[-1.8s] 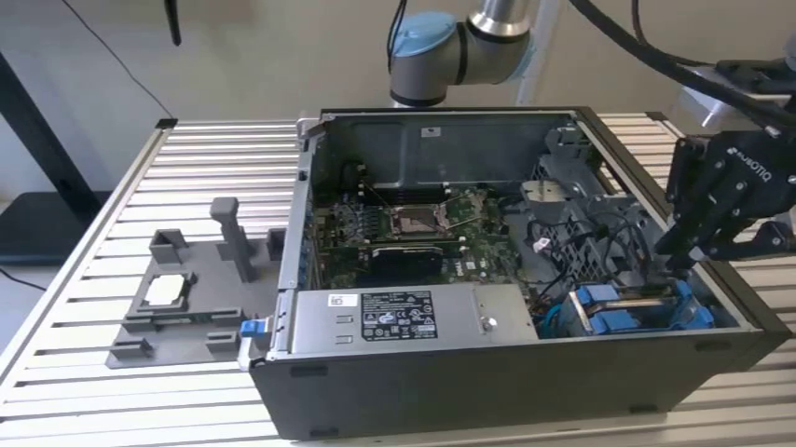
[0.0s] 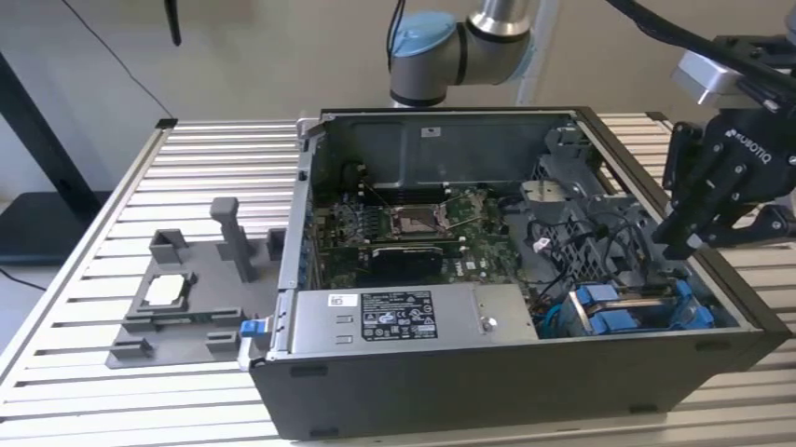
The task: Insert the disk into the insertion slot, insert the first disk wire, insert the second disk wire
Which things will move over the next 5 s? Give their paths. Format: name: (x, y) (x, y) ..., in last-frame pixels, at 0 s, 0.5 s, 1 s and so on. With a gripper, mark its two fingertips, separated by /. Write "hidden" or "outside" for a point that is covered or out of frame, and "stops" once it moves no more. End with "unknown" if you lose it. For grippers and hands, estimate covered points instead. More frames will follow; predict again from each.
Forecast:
gripper: (662, 239)/(672, 254) (649, 239)/(659, 253) (634, 238)/(643, 252) (618, 234)/(627, 248) (605, 226)/(612, 240) (594, 219)/(601, 232) (587, 215)/(594, 228) (587, 218)/(595, 231) (586, 221)/(593, 234) stops

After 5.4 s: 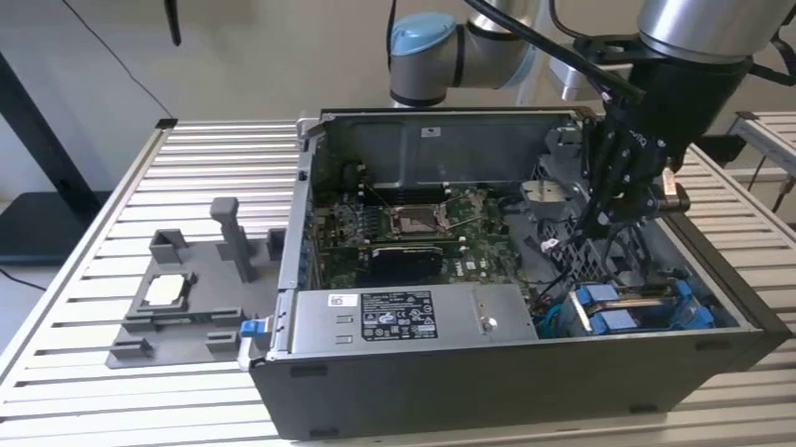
black disk cable with white tag: (563, 245) (565, 245) (568, 244) (573, 244) (580, 245) (583, 246) stops
gripper: (588, 226)/(591, 231) (590, 227)/(592, 231) (594, 231)/(597, 235) (602, 241)/(605, 245) (612, 250)/(615, 254) (622, 255)/(625, 260) (628, 258)/(631, 263) stops

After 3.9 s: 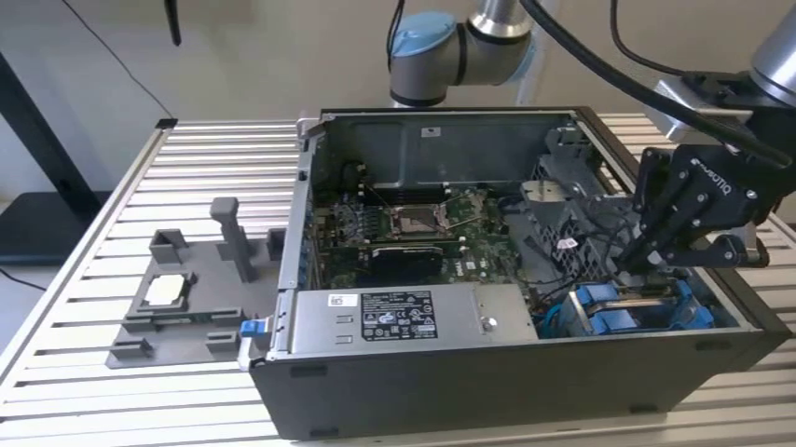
gripper: (630, 260)/(633, 265) (630, 262)/(632, 267) (630, 264)/(633, 269) (630, 264)/(633, 269) (630, 268)/(633, 273) (630, 271)/(633, 276) stops

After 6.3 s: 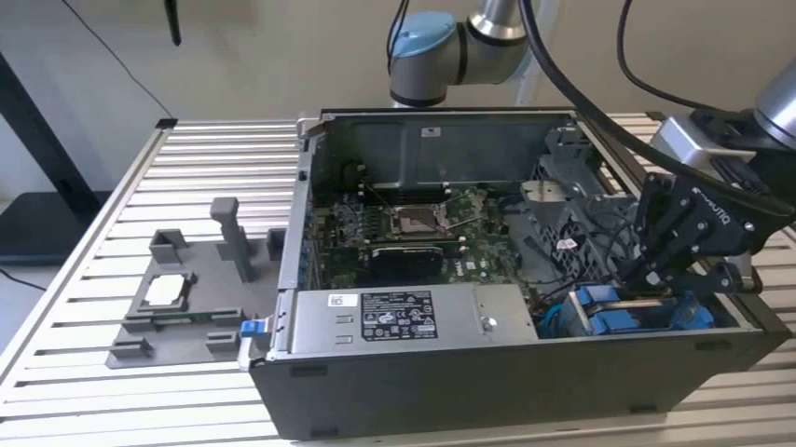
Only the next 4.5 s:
gripper: (627, 279)/(630, 284) (627, 279)/(630, 284) (627, 279)/(630, 285) (626, 275)/(632, 287) (630, 268)/(637, 280) (636, 260)/(643, 272) (639, 255)/(646, 267) (642, 254)/(650, 266) (644, 254)/(651, 266) (648, 247)/(656, 259)

